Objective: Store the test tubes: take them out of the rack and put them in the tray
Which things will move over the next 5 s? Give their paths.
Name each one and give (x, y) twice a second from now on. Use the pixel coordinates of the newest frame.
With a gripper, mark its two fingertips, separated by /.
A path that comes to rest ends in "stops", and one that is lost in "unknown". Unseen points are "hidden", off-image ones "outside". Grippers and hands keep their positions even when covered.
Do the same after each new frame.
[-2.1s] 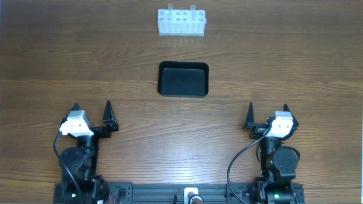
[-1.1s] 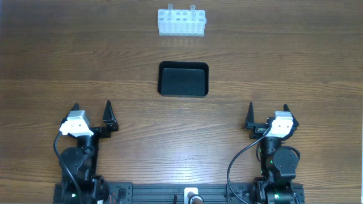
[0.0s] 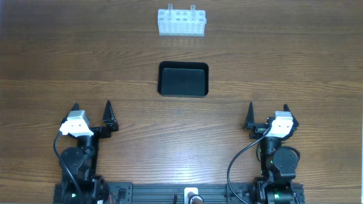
left gripper: (76, 103)/(108, 100) (76, 103)/(108, 100) (67, 91)/(102, 88) (88, 53)/(124, 52) (125, 25)/(158, 25) (150, 17)/(179, 18) (155, 15)/(181, 15) (157, 12)/(180, 12) (160, 15)/(180, 15) (161, 14)/(180, 15) (163, 15)/(177, 16)

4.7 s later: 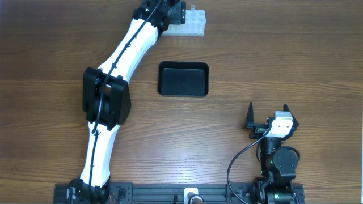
clear glass test tube: hidden hidden hidden hidden hidden hidden hidden hidden (169, 52) (168, 68) (168, 80)
left gripper: (161, 14)/(179, 15) (165, 16)/(176, 16) (168, 16)/(173, 16) (170, 16)/(174, 16) (170, 16)/(175, 17) (171, 13)/(176, 14) (172, 9)/(177, 10) (169, 22)/(174, 23) (165, 43)/(170, 43) (165, 59)/(170, 59) (166, 70)/(170, 70)

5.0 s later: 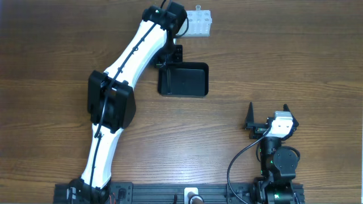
left gripper: (166, 70)/(170, 70) (167, 71)/(171, 71) (166, 71)/(175, 72) (164, 63)/(177, 63) (163, 31)/(179, 32) (164, 10)/(181, 11) (167, 7)/(182, 8) (170, 9)/(185, 10) (170, 10)/(185, 11) (171, 11)/(183, 12) (173, 12)/(180, 13)

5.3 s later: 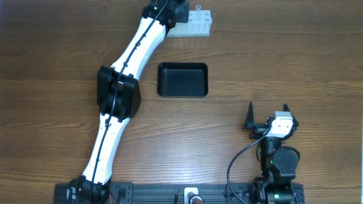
clear glass test tube: hidden hidden hidden hidden (169, 21) (168, 51) (168, 69) (173, 74) (173, 79) (173, 81) (172, 82)
left gripper: (174, 13)/(179, 14) (174, 13)/(179, 14) (173, 12)/(178, 12) (170, 6)/(175, 7) (166, 15)/(171, 15) (164, 42)/(169, 42) (165, 58)/(170, 58) (170, 64)/(175, 64) (171, 69)/(175, 69) (170, 71)/(176, 71) (167, 72)/(180, 73)

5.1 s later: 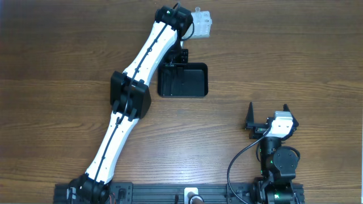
left gripper: (167, 73)/(181, 73) (154, 45)/(173, 45) (129, 5)/(159, 2) (99, 45)/(133, 48) (77, 71)/(106, 69) (72, 93)/(101, 89) (73, 98)/(103, 95) (74, 100)/(106, 98) (76, 102)/(109, 101) stops
right gripper: (251, 102)/(285, 104) (251, 102)/(285, 104) (251, 102)/(285, 104) (251, 102)/(285, 104) (251, 102)/(285, 104) (251, 102)/(285, 104) (251, 102)/(285, 104) (251, 102)/(285, 104) (251, 102)/(285, 104) (250, 102)/(285, 104) (269, 112)/(307, 115)

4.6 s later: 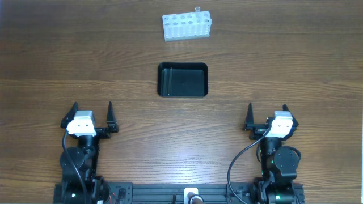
right gripper: (250, 103)/(285, 104) (273, 114)/(312, 117) (249, 77)/(286, 79) (225, 40)/(261, 41) (200, 11)/(234, 11) (188, 9)/(218, 7) (187, 12)/(212, 11) (189, 13)/(209, 12) (190, 14)/(207, 13) (191, 15)/(204, 14) (192, 16)/(202, 15)

